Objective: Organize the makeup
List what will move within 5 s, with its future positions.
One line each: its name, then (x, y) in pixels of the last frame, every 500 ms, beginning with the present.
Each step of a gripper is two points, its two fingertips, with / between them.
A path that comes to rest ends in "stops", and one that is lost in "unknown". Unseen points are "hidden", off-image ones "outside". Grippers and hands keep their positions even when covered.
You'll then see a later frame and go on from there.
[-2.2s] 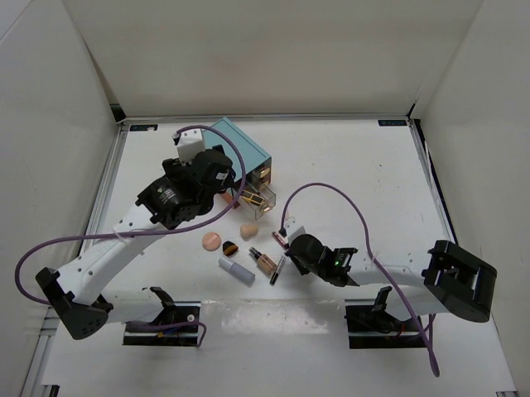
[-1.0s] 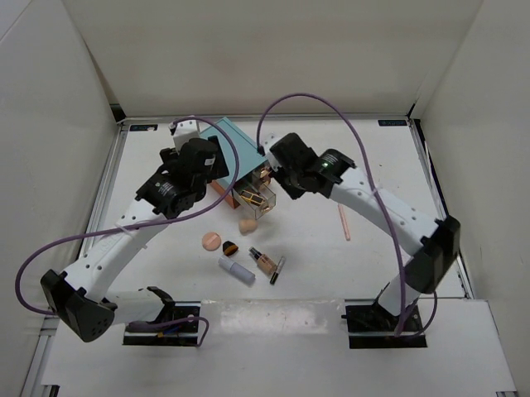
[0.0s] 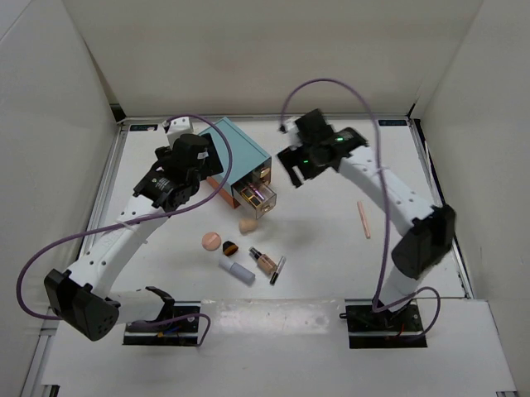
thin peach makeup stick: (364, 219) (361, 220) (360, 220) (357, 220) (306, 169) (268, 186) (264, 189) (263, 188) (265, 183) (263, 189) hidden
robot's left gripper: (183, 167)/(212, 159) (185, 168)/(213, 160) (187, 169)/(216, 163) (187, 170)/(216, 163) (186, 176)/(214, 169) (183, 184)/(211, 176) (182, 186)/(210, 178) (182, 186)/(210, 178) (182, 185)/(211, 178) (188, 186)/(216, 180) (262, 248)/(283, 264)
robot's right gripper: (293, 183)/(312, 170) (362, 207)/(383, 208) (351, 217)/(364, 216) (353, 218)/(354, 217) (304, 165)/(305, 164) (260, 184)/(260, 184) (260, 186)/(261, 185) (261, 187)/(262, 186) (249, 186)/(260, 173) (258, 181)/(272, 168) (341, 190)/(372, 191)

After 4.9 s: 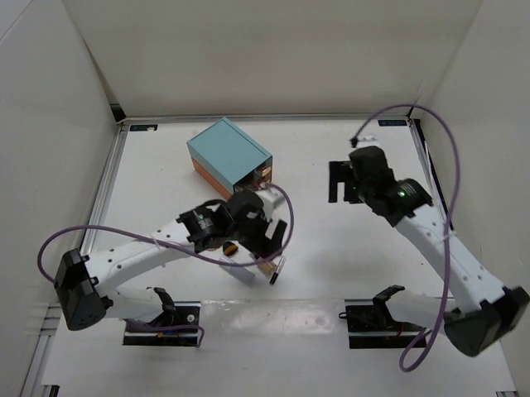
slim black-capped mascara tube: (277, 270) hidden hidden hidden hidden hidden hidden (267, 196) (260, 194) (258, 194) (251, 188)
robot's left gripper: (259, 236)/(281, 251) (266, 276)/(282, 290) (268, 273)/(280, 282) (279, 284)/(281, 286) (298, 252)/(300, 254) (278, 200)/(280, 199) (267, 193)/(269, 192) (258, 200)/(272, 191) (245, 190)/(269, 178) (198, 169)/(220, 154) (198, 172)/(219, 159)
robot's right gripper: (331, 191)/(363, 189) (357, 196)/(388, 203) (359, 197)/(390, 204) (360, 197)/(391, 204) (362, 192)/(393, 200) (361, 190)/(391, 199) (360, 189)/(391, 199) (360, 190)/(390, 199) (344, 192)/(372, 195) (295, 217)/(303, 214) (267, 203)/(273, 201)

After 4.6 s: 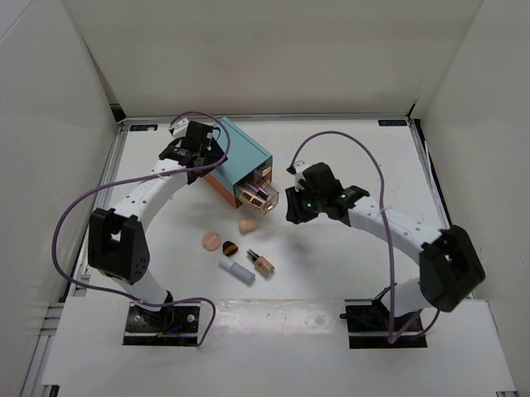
pink lip gloss tube: (259, 192) (250, 185) hidden hidden hidden hidden hidden hidden hidden hidden hidden
slim black-capped mascara tube: (258, 194) (249, 186) hidden hidden hidden hidden hidden hidden hidden hidden hidden
clear drawer of teal tier: (257, 195) (248, 188) (237, 179) stops
clear drawer of orange tier: (261, 179) (261, 179) hidden (258, 179) (258, 179) (258, 179) (258, 179) (260, 182) (272, 193) (276, 196) (278, 197)
clear drawer of orange tier: hidden hidden (239, 192) (239, 192) (239, 192) (239, 192) (239, 192) (239, 192) (250, 202) stops
robot's right gripper: (287, 218)/(293, 215) (262, 198)/(267, 196) (241, 186)/(248, 184) (263, 183)/(279, 178) (257, 189)/(273, 180) (253, 181)/(268, 173) (253, 184)/(266, 178) (260, 185)/(268, 181) (281, 207)/(289, 202) (285, 212)/(294, 207) (289, 217)/(305, 209)

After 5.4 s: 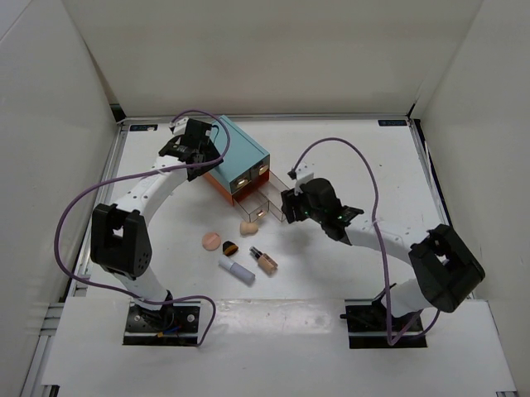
tan foundation bottle: (265, 260) (263, 262) (263, 261) (265, 260) (264, 260) (263, 261) (263, 261) (265, 261) (267, 258) (270, 237) (274, 216)
robot's left gripper: (197, 173)/(215, 163) (197, 173)/(215, 163) (198, 173)/(215, 163) (198, 173)/(215, 163) (198, 173)/(215, 163) (198, 173)/(215, 163) (189, 175)/(213, 163) (172, 179)/(199, 167) (171, 203)/(197, 193) (176, 210)/(202, 200) (188, 225)/(214, 218)
robot's right gripper: (282, 208)/(296, 201) (259, 220)/(272, 211) (253, 215)/(267, 205) (256, 212)/(264, 207) (264, 223)/(271, 217) (268, 229)/(277, 223) (260, 237)/(280, 221) (258, 266)/(271, 248) (270, 266)/(277, 258) (280, 219)/(288, 211) (283, 201)/(291, 194)

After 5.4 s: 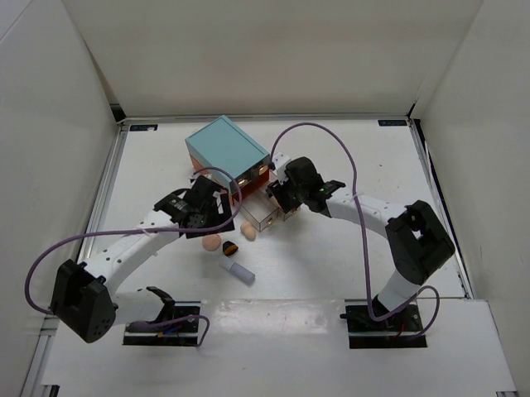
beige makeup sponge: (248, 231) (248, 232) (248, 232) hidden hidden hidden (258, 208) (258, 209) (261, 212) stops
lavender bottle: (237, 270) (237, 270) (237, 270) (237, 270) (237, 270) (237, 270) (237, 270) (237, 270) (237, 270) (248, 249) (275, 203)
robot's left gripper: (204, 232)/(230, 228) (230, 233)/(251, 229) (240, 232)/(253, 228) (243, 232)/(250, 229) (244, 232)/(244, 232) (254, 204)/(254, 204) (243, 204)/(265, 197) (203, 204)/(228, 192) (179, 230)/(204, 214) (181, 231)/(205, 215) (188, 231)/(213, 217)
robot's right gripper: (279, 202)/(291, 192) (289, 189)/(306, 181) (314, 188)/(334, 185) (326, 191)/(348, 190) (331, 197)/(354, 196) (333, 197)/(356, 196) (324, 203)/(347, 199) (265, 261)/(274, 241) (240, 276)/(244, 261) (248, 263)/(251, 255) (285, 201)/(291, 195)

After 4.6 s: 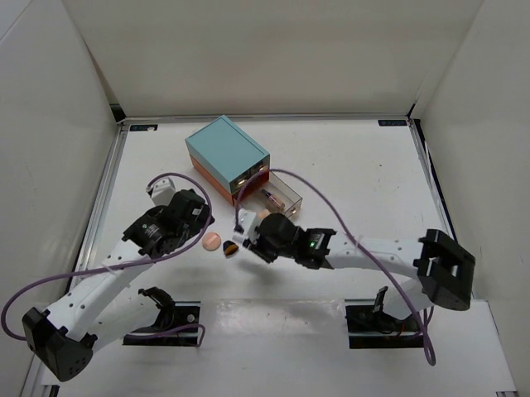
lavender bottle: (250, 245) (280, 195) (276, 192) hidden (280, 194) stops
small black and orange brush: (230, 248) (230, 248) (230, 248) (230, 248) (230, 248) (230, 248) (230, 248) (230, 248) hidden (248, 207) (248, 207)
robot's left gripper: (182, 230)/(206, 215) (189, 231)/(214, 217) (194, 234)/(220, 222) (198, 242)/(224, 233) (212, 248)/(234, 244) (220, 252)/(238, 249) (221, 252)/(236, 249) (223, 248)/(234, 247) (248, 198)/(260, 197) (240, 197)/(265, 194) (201, 234)/(227, 225)
robot's right gripper: (254, 249)/(258, 240) (284, 197)/(291, 191) (277, 195)/(283, 189) (271, 195)/(282, 185) (289, 187)/(309, 178) (313, 192)/(336, 187) (320, 196)/(344, 192) (322, 196)/(345, 192) (325, 194)/(349, 190) (335, 193)/(359, 191) (332, 198)/(355, 195)

